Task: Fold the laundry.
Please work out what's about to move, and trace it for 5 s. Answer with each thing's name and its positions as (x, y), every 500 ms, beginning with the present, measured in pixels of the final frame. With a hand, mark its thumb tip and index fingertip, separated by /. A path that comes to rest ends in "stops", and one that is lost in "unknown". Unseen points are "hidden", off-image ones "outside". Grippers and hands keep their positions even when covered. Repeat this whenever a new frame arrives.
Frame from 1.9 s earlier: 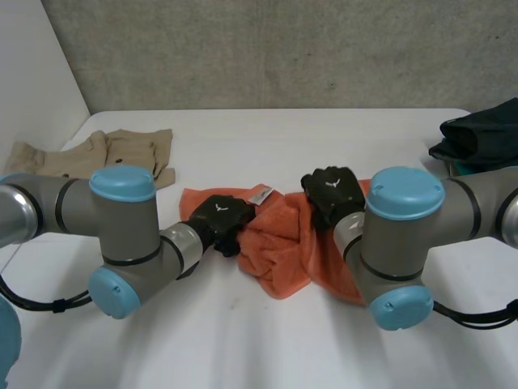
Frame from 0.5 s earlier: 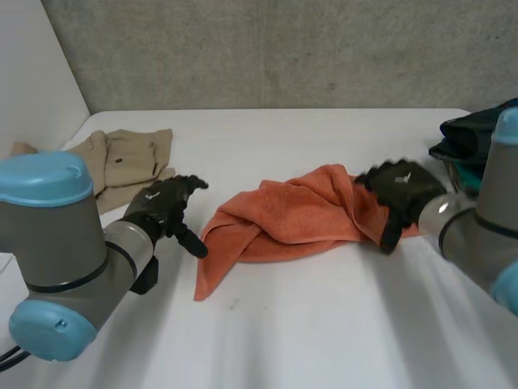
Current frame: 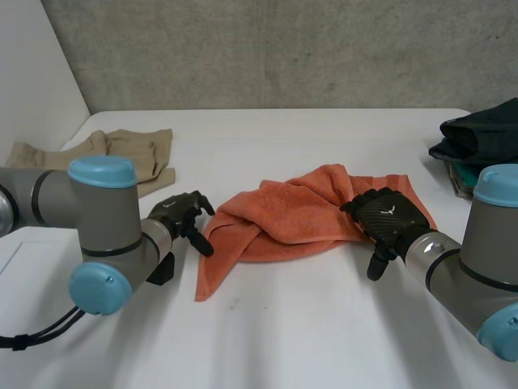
orange towel: (309, 217) (306, 209) (306, 178) (298, 182) (287, 45) (308, 201) (290, 188) (247, 162) (318, 197) (267, 8) (285, 178)
left robot hand: (210, 253)/(214, 214) (210, 202)/(214, 186) (152, 141)/(163, 124) (162, 116)/(168, 100) (149, 96)/(157, 68) (159, 178)/(168, 152) (170, 134)/(178, 110) (155, 69)/(162, 45) (155, 206)/(164, 186) outside (139, 166)/(146, 142)
right robot hand: (373, 276)/(342, 208) (361, 248)/(342, 200) (427, 139)/(414, 118) (433, 130)/(420, 112) (413, 83)/(395, 45) (399, 201)/(377, 141) (391, 273)/(368, 201) (377, 207)/(371, 180) (452, 214)/(422, 191) outside (381, 206)/(373, 184)

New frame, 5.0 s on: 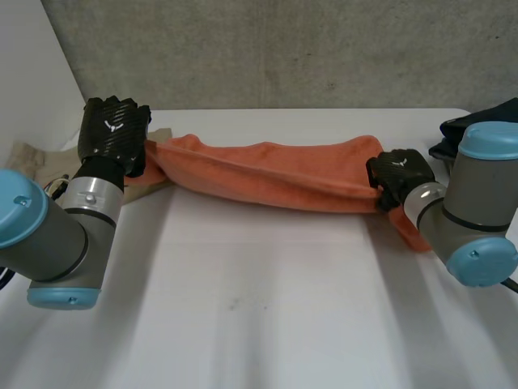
orange towel: (285, 178) (299, 180) (297, 228) (278, 104) (269, 110) (283, 220) (298, 229) (298, 220) (298, 220) (350, 230) (278, 229)
left robot hand: (139, 166)/(146, 142) (132, 169)/(139, 144) (124, 221)/(146, 185) outside (125, 217)/(146, 173) (111, 255)/(140, 208) (151, 203)/(170, 170) (170, 178)/(187, 130) (171, 220)/(197, 148) (159, 217)/(183, 143) (149, 220)/(172, 142)
right robot hand: (381, 206)/(373, 184) (426, 227)/(421, 211) (460, 241)/(437, 218) outside (408, 206)/(392, 176) (447, 241)/(422, 210) (433, 204)/(415, 177) (420, 173)/(405, 129) (459, 254)/(443, 212) outside (202, 243)/(191, 223)

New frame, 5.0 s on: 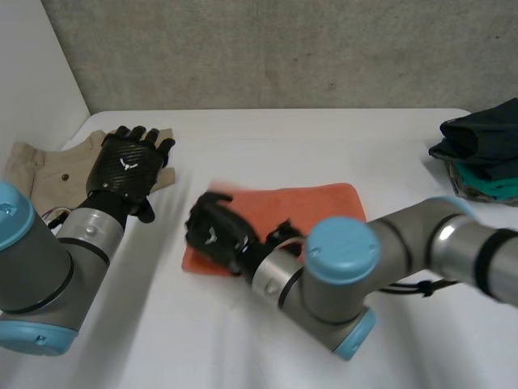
orange towel: (278, 229) (279, 230) (271, 232) (261, 235) (252, 237) (248, 237) (248, 236) (321, 198) (412, 150) (503, 102) (503, 123)
left robot hand: (149, 220)/(172, 142) (165, 212)/(189, 131) (188, 229)/(208, 152) (212, 250)/(227, 179) (224, 273)/(231, 208) (243, 206)/(285, 129) (266, 206)/(329, 126) (268, 200)/(333, 118) (266, 187)/(329, 102) (264, 173)/(325, 85) (282, 189)/(349, 100)
right robot hand: (202, 243)/(191, 223) (334, 265)/(311, 217) (334, 265)/(311, 209) (310, 259)/(288, 200) (286, 262)/(265, 201) (278, 288)/(244, 221) (269, 290)/(237, 224) outside outside outside outside

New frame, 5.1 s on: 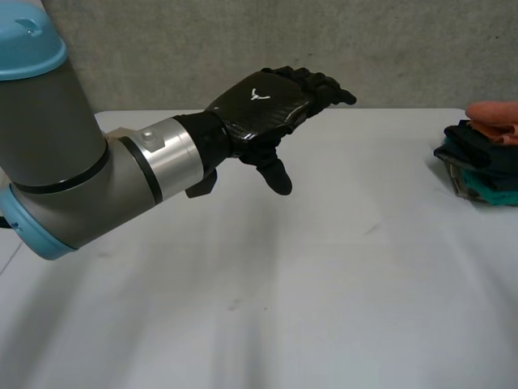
khaki shorts: (89, 173) (89, 173) (89, 173) (123, 154) (209, 169) (272, 231) (278, 220) (286, 213) (303, 239) (307, 242) (324, 196)
left robot hand: (286, 191)/(355, 101) (295, 139)/(370, 19) (135, 181)/(172, 108) (120, 152)/(136, 118) (209, 136)/(232, 90) (233, 230)/(261, 159) (222, 226)/(236, 173) (227, 180)/(236, 145) (190, 231)/(207, 167) (191, 287)/(209, 222) (201, 200)/(210, 169)
right robot hand: outside outside (401, 216)/(371, 143) (405, 221)/(376, 148) (418, 219)/(393, 144) (408, 227)/(379, 153) (378, 234)/(346, 174) (382, 224)/(351, 172) (373, 211)/(328, 142) (322, 194)/(290, 155) (361, 131)/(339, 106)

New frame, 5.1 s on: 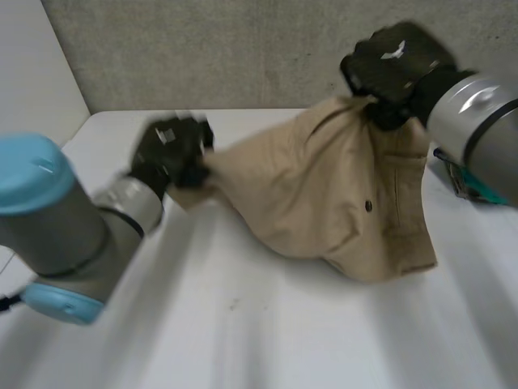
khaki shorts: (328, 185) (269, 130) (278, 199) (282, 230) (286, 261) (286, 271) (284, 267) (282, 262) (278, 259) (273, 256) (267, 252)
left robot hand: (203, 176)/(210, 152) (173, 59)/(174, 38) (191, 150)/(205, 116) (180, 225)/(208, 176) (169, 300)/(211, 235) (172, 307)/(214, 242) (182, 268)/(217, 212) (193, 230)/(220, 183) (192, 212)/(213, 169) (180, 214)/(195, 182) (166, 234)/(182, 183)
right robot hand: (374, 116)/(354, 92) (433, 64)/(425, 40) (393, 151)/(374, 125) (395, 226)/(367, 196) (397, 301)/(360, 267) (395, 327)/(355, 291) (389, 321)/(350, 283) (383, 316)/(346, 276) (381, 310)/(345, 270) (378, 305)/(344, 264) (374, 287)/(341, 243)

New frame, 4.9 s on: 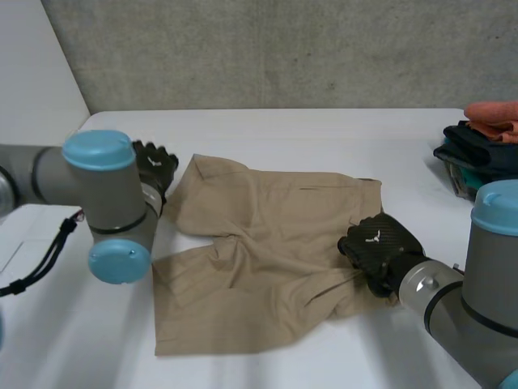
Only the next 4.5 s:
khaki shorts: (267, 253) (267, 250) (280, 246) (277, 246) (279, 237) (285, 259) (302, 254) (319, 250) (336, 245) (308, 254)
left robot hand: (163, 204)/(176, 160) (176, 352)/(207, 274) (173, 297)/(189, 258) (175, 280)/(188, 250) (154, 280)/(172, 243) (183, 243)/(204, 203) (186, 234)/(209, 182) (190, 224)/(215, 160) (193, 215)/(220, 139) (194, 188)/(217, 103)
right robot hand: (376, 292)/(342, 248) (369, 267)/(338, 224) (379, 278)/(342, 211) (397, 311)/(365, 258) (433, 285)/(391, 237) (422, 248)/(386, 205) (441, 242)/(410, 200) (460, 236)/(434, 195) (479, 229)/(458, 190) (352, 231)/(315, 160)

